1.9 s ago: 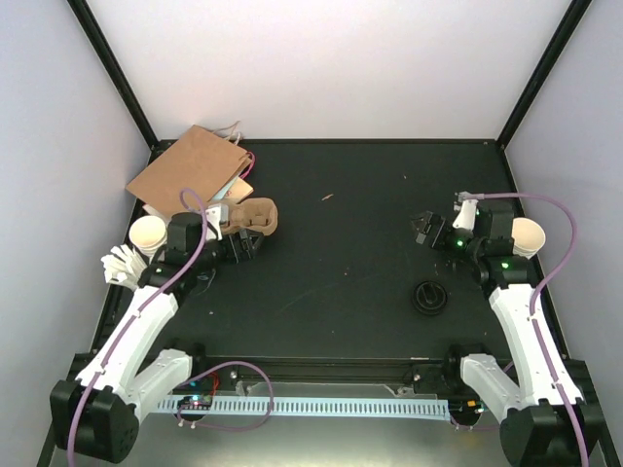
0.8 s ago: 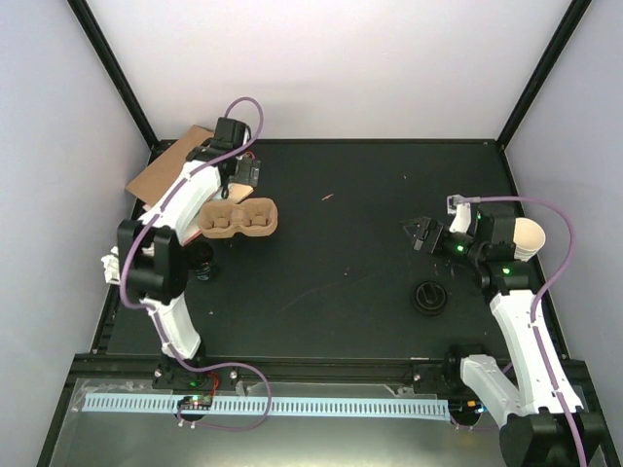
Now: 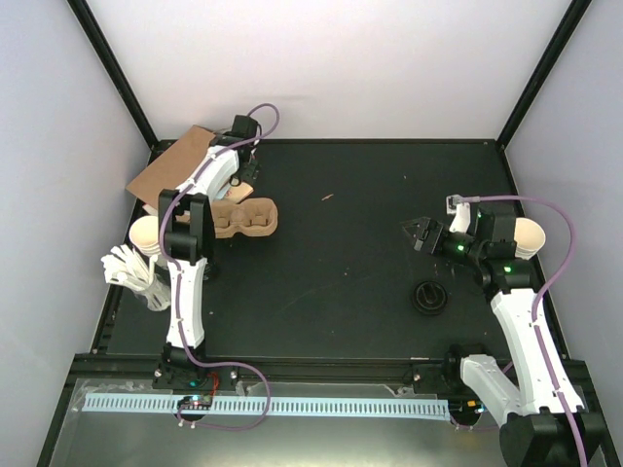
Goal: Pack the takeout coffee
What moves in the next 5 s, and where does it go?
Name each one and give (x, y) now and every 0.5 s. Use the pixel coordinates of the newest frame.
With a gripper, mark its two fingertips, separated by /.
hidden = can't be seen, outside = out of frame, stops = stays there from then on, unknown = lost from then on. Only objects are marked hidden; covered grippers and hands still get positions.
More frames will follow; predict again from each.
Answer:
brown paper bag: (190, 173) (190, 173) (190, 173) (191, 170) (195, 161) (199, 153) (191, 126) (217, 98) (298, 119) (328, 174) (342, 197)
left gripper: (259, 165)/(253, 178) (251, 165)/(244, 178) (249, 166)/(244, 176) (249, 164)/(246, 170) (247, 156)/(245, 161) (246, 148)/(244, 153) (232, 128)/(230, 132) (238, 111)/(237, 116) (284, 132)/(283, 137) (299, 171)/(298, 175) (311, 193)/(310, 197)
right gripper: (406, 222)/(403, 231) (406, 221)/(403, 230) (406, 220)/(403, 229) (406, 220)/(403, 228) (406, 219)/(403, 228) (407, 218)/(404, 227) (407, 217)/(404, 225) (409, 214)/(406, 222) (410, 211)/(407, 220) (413, 207)/(410, 216) (422, 195)/(417, 205)

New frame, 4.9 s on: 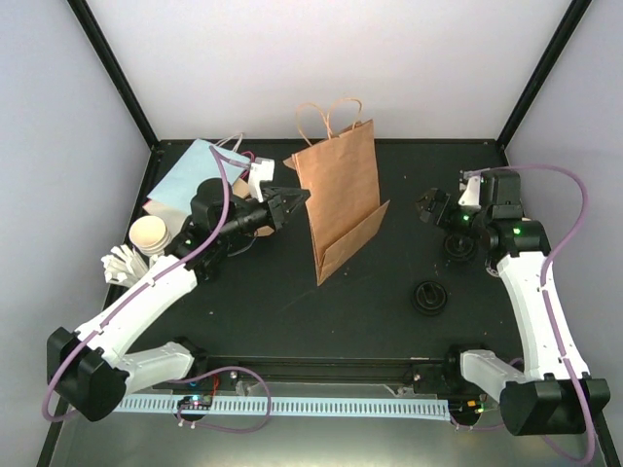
brown paper bag: (341, 197) (347, 203) (350, 196) (352, 188) (356, 194) (358, 205) (358, 212) (358, 219) (362, 223) (366, 227) (369, 231)
left gripper: (311, 192)/(310, 196) (314, 199)/(313, 203) (316, 201)/(315, 205) (318, 203)/(317, 207) (320, 211)/(319, 214) (321, 219)/(320, 222) (323, 225)/(322, 228) (326, 231)/(325, 234) (330, 234)/(329, 238) (326, 228)/(332, 246) (322, 222)/(335, 253)
right gripper: (422, 197)/(417, 206) (428, 188)/(422, 199) (426, 181)/(420, 190) (423, 173)/(418, 182) (420, 162)/(416, 173) (415, 158)/(412, 170) (408, 162)/(405, 172) (405, 176)/(402, 185) (406, 190)/(403, 196) (406, 199)/(404, 204) (407, 207)/(405, 211)

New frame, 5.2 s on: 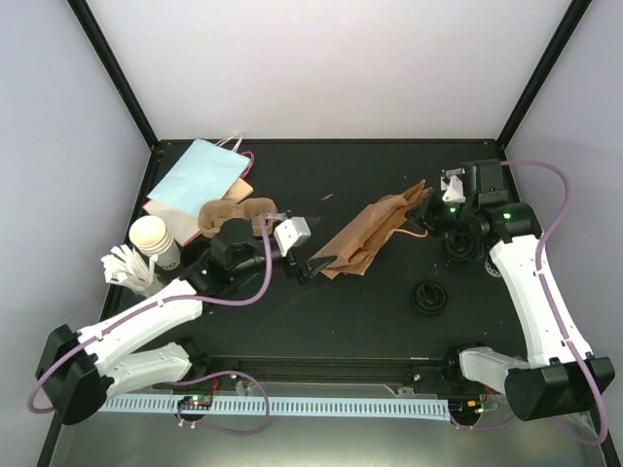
brown paper bag: (371, 233) (368, 229) (372, 221) (364, 217) (363, 216) (359, 220) (354, 223) (344, 215) (338, 205) (324, 190) (323, 186)
left gripper: (320, 219)/(337, 257) (322, 200)/(342, 226) (320, 201)/(339, 225) (328, 196)/(349, 223) (345, 200)/(363, 222) (353, 203)/(367, 220) (350, 205)/(357, 215) (341, 205)/(344, 209) (330, 201)/(332, 204) (312, 179)/(312, 183) (306, 179)/(306, 183)
right gripper: (407, 211)/(406, 215) (406, 209)/(405, 213) (404, 201)/(403, 204) (395, 195)/(394, 199) (393, 194)/(392, 198) (390, 198)/(389, 202) (389, 205)/(389, 209) (391, 210)/(390, 215) (393, 205)/(392, 211) (409, 197)/(407, 204) (393, 223)/(392, 228)

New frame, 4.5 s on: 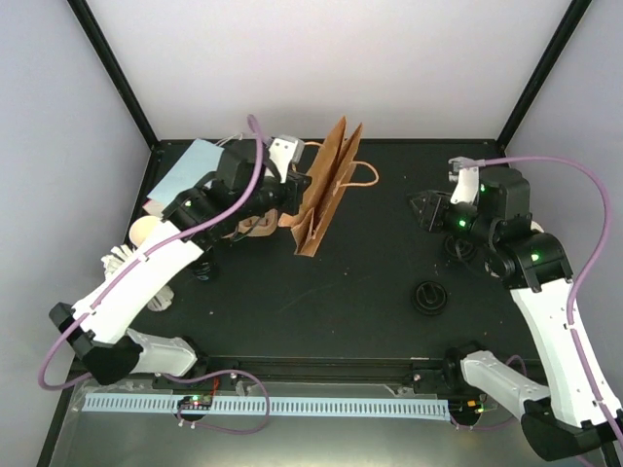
left gripper: (311, 178)/(311, 182) (306, 179)/(306, 183) (307, 181)/(307, 185) (308, 181)/(308, 185) (309, 183)/(309, 187) (310, 184)/(310, 188) (310, 184)/(310, 188) (311, 183)/(311, 187) (309, 184)/(309, 188) (302, 183)/(302, 187) (288, 183)/(288, 187)
right gripper: (410, 197)/(408, 203) (391, 225)/(391, 229) (376, 232)/(376, 236) (367, 231)/(367, 234) (361, 225)/(361, 229) (359, 221)/(359, 225) (356, 217)/(356, 221) (350, 215)/(350, 219) (350, 215)/(350, 219) (354, 217)/(354, 221) (361, 221)/(361, 225)

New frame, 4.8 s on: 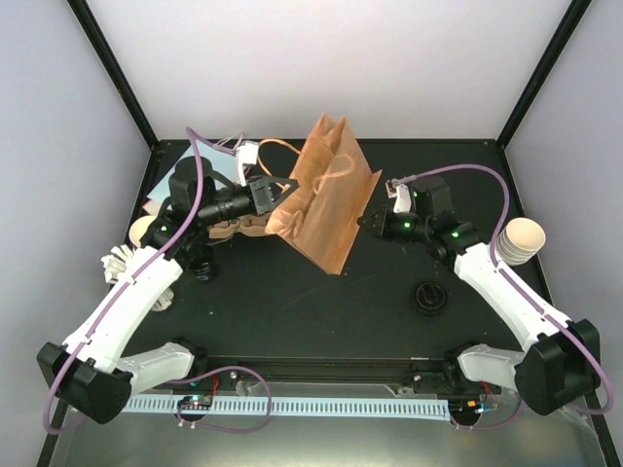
brown paper bag: (325, 196) (317, 199) (314, 202) (320, 204) (320, 211) (334, 207) (350, 208) (349, 216) (342, 216) (344, 222) (340, 225)
left gripper: (298, 182)/(298, 186) (267, 184)/(267, 188) (248, 186)/(248, 190) (254, 189)/(254, 193) (284, 188)/(284, 191) (302, 183)/(302, 187) (324, 184)/(324, 188) (332, 191)/(331, 195) (326, 193)/(325, 196) (327, 200)/(326, 204) (327, 201)/(326, 205)
right gripper: (357, 219)/(357, 223) (369, 224)/(369, 228) (380, 230)/(380, 234) (386, 236)/(386, 240) (393, 242)/(393, 248) (412, 197)/(412, 204) (429, 157)/(429, 163) (403, 158)/(404, 164) (398, 183)/(400, 190) (387, 181)/(389, 188) (373, 208)/(375, 214)

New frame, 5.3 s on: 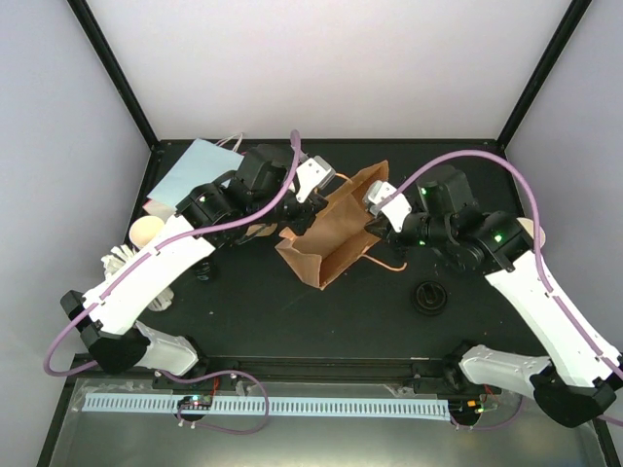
brown paper bag: (338, 226) (339, 232) (339, 233) (348, 240) (353, 246) (361, 258) (360, 274) (361, 281) (364, 282) (353, 269) (348, 245)
left gripper: (327, 201)/(326, 205) (327, 202)/(325, 206) (333, 208)/(331, 212) (338, 213)/(336, 217) (343, 220)/(341, 224) (348, 226)/(346, 230) (347, 231)/(345, 235) (339, 235)/(337, 239) (340, 237)/(338, 241) (341, 237)/(340, 241) (342, 226)/(340, 230)
right gripper: (366, 224)/(367, 230) (358, 261)/(362, 267) (361, 266)/(366, 271) (356, 262)/(360, 268) (351, 275)/(355, 281) (350, 267)/(354, 273) (350, 277)/(354, 282) (352, 283)/(357, 290) (356, 287)/(361, 294) (347, 268)/(350, 275) (348, 237)/(349, 245)

